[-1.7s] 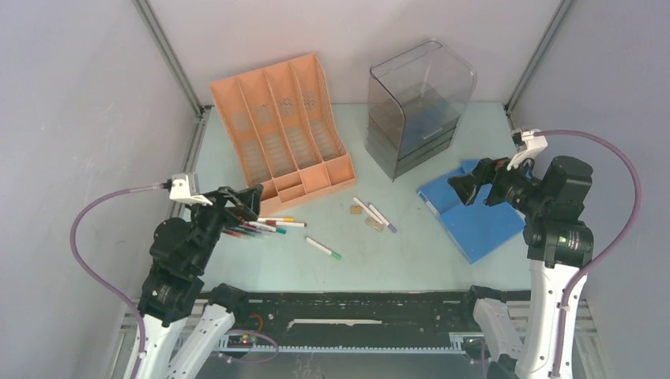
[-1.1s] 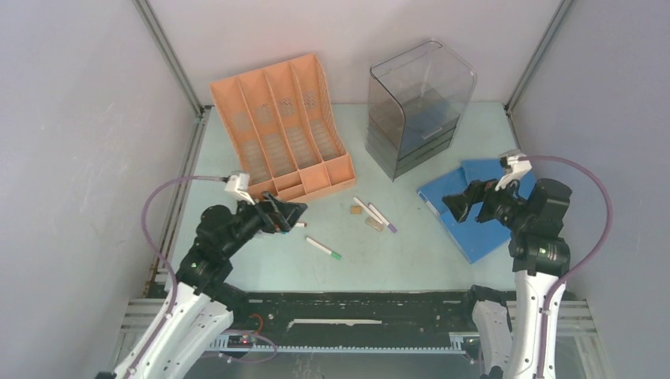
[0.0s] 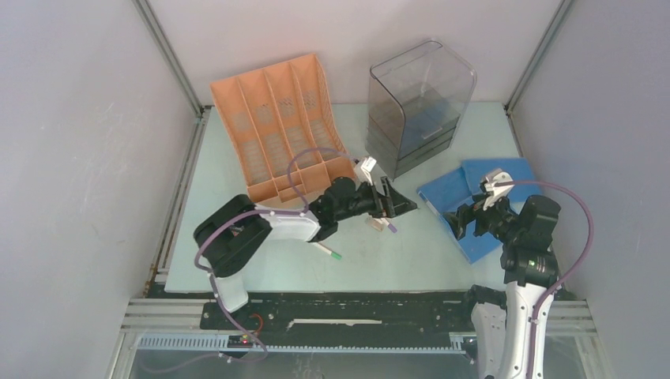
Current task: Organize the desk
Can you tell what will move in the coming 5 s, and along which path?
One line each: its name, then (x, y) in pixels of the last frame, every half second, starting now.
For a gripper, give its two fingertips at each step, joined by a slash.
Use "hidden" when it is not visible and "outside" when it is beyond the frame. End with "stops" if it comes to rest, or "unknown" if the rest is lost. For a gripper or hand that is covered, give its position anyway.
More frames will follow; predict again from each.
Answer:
blue folder: (482, 223) (482, 223) (482, 223) (482, 223) (481, 223) (475, 224) (448, 223) (423, 222) (405, 225) (399, 230) (398, 233)
robot's left gripper: (401, 205)/(416, 206) (430, 218)/(448, 213) (434, 221)/(451, 213) (438, 222)/(452, 215) (444, 220)/(448, 218) (441, 219)/(443, 218) (421, 219)/(423, 219) (388, 219)/(390, 220) (371, 222)/(373, 224) (373, 235)/(374, 237) (374, 236)/(375, 239)
robot's right gripper: (445, 212)/(471, 197) (454, 209)/(482, 198) (458, 208)/(488, 197) (458, 208)/(489, 197) (458, 208)/(488, 197) (457, 208)/(487, 197) (455, 209)/(484, 197) (445, 215)/(471, 201) (434, 226)/(455, 206) (418, 244)/(425, 213) (417, 244)/(418, 219)

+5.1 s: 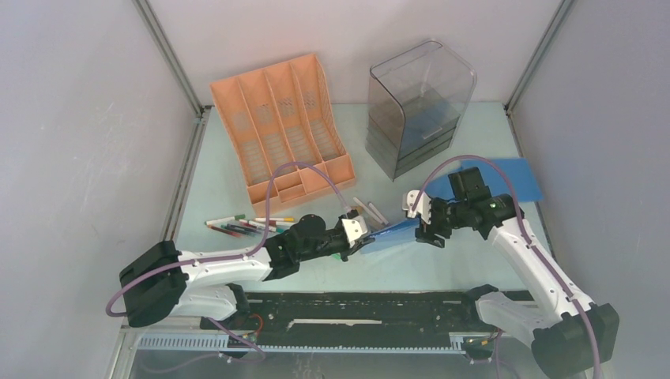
blue folder: (398, 233) (398, 237) (400, 235) (400, 245) (400, 249) (399, 249) (397, 244) (375, 226) (325, 190) (273, 161) (248, 152)
robot's left gripper: (374, 237)/(375, 239) (375, 237)/(376, 239) (369, 227)/(377, 248) (355, 226)/(366, 258) (372, 236)/(378, 265) (381, 247)/(383, 254) (378, 246)/(379, 250) (355, 236)/(356, 240) (309, 202)/(312, 203) (266, 179)/(271, 178) (248, 172)/(252, 170)
robot's right gripper: (417, 240)/(418, 218) (416, 238)/(416, 229) (416, 235)/(416, 235) (418, 246)/(418, 246) (418, 249)/(418, 249) (418, 250)/(418, 250) (418, 260)/(414, 237) (432, 236)/(442, 206) (431, 230)/(442, 202) stops

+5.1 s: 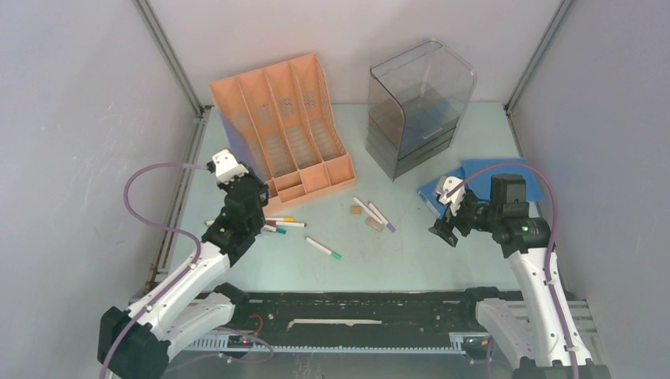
robot's left gripper: (245, 169)/(249, 167) (241, 157)/(245, 155) (244, 148)/(248, 146) (242, 153)/(246, 151) (236, 152)/(257, 140) (263, 170)/(286, 165) (301, 187)/(317, 189) (329, 208)/(343, 215) (332, 214)/(346, 221) (336, 216)/(349, 223) (340, 218)/(352, 226)
robot's right gripper: (429, 228)/(441, 202) (429, 227)/(441, 201) (429, 227)/(441, 201) (429, 228)/(440, 202) (429, 228)/(440, 202) (434, 224)/(448, 199) (436, 224)/(451, 204) (461, 204)/(482, 197) (463, 193)/(479, 188) (468, 195)/(480, 191) (475, 191)/(475, 191)

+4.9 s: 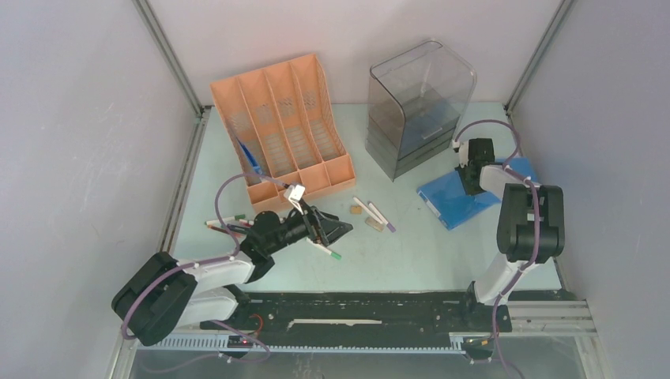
blue folder: (500, 180) (501, 179) (502, 179) (502, 179) (502, 179) (503, 179) (503, 179) (503, 180) (498, 183) (488, 190) (476, 197)
robot's left gripper: (339, 218)/(352, 226) (344, 221)/(355, 230) (344, 219)/(356, 228) (343, 219)/(355, 229) (343, 221)/(356, 230) (344, 222)/(356, 231) (344, 222)/(357, 231) (346, 225)/(359, 234) (350, 228)/(362, 237) (356, 226)/(366, 231) (380, 223)/(387, 215)
robot's right gripper: (475, 192)/(476, 192) (469, 192)/(469, 192) (484, 204)/(502, 192) (481, 204)/(492, 185) (485, 203)/(492, 189) (484, 201)/(489, 190) (481, 203)/(484, 194) (481, 200)/(481, 198) (479, 200)/(479, 200) (463, 202)/(463, 202) (450, 215)/(450, 215)

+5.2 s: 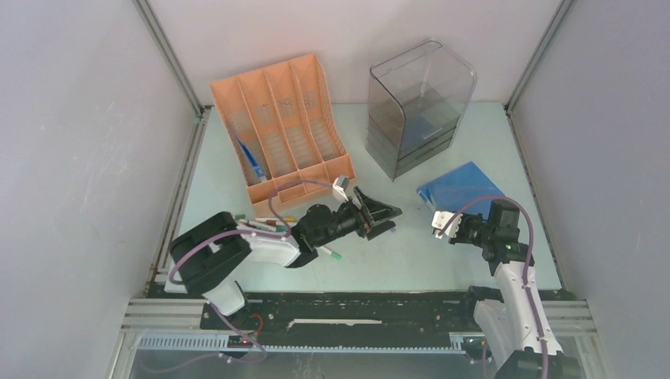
blue folder: (471, 200) (468, 206) (465, 211) (462, 217) (452, 229) (433, 230) (394, 223) (378, 226) (380, 237) (382, 245) (383, 248)
robot's left gripper: (395, 223)/(401, 211) (413, 221)/(419, 204) (418, 224)/(424, 204) (424, 219)/(430, 202) (423, 214)/(424, 212) (410, 215)/(411, 214) (372, 218)/(373, 218) (352, 234)/(353, 235) (353, 249)/(353, 250) (354, 247)/(354, 252) (347, 221)/(356, 254)
robot's right gripper: (447, 218)/(447, 218) (441, 218)/(441, 218) (437, 221)/(437, 221) (433, 227)/(433, 227) (427, 236)/(427, 236) (426, 239)/(431, 219) (420, 240)/(428, 212) (413, 235)/(415, 203) (407, 250)/(404, 224) (404, 241)/(404, 241) (410, 245)/(410, 245)

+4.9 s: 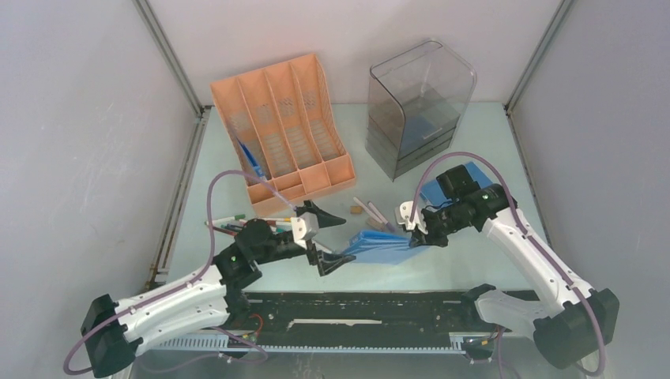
blue folder: (383, 247) (382, 251) (383, 249) (370, 248) (323, 199) (268, 153) (261, 133) (272, 129) (275, 135) stops
robot's left gripper: (347, 222)/(356, 255) (366, 227)/(372, 256) (372, 240)/(373, 242) (356, 242)/(357, 245) (305, 204)/(309, 206) (261, 166)/(264, 165) (259, 144)/(263, 143) (267, 132)/(271, 131) (273, 136)/(276, 135) (277, 141)/(280, 141) (269, 146)/(295, 142)
robot's right gripper: (410, 245)/(410, 245) (411, 247)/(411, 247) (411, 247)/(411, 247) (416, 254)/(412, 224) (423, 236)/(428, 205) (422, 231)/(428, 201) (422, 230)/(429, 201) (425, 229)/(432, 202) stops

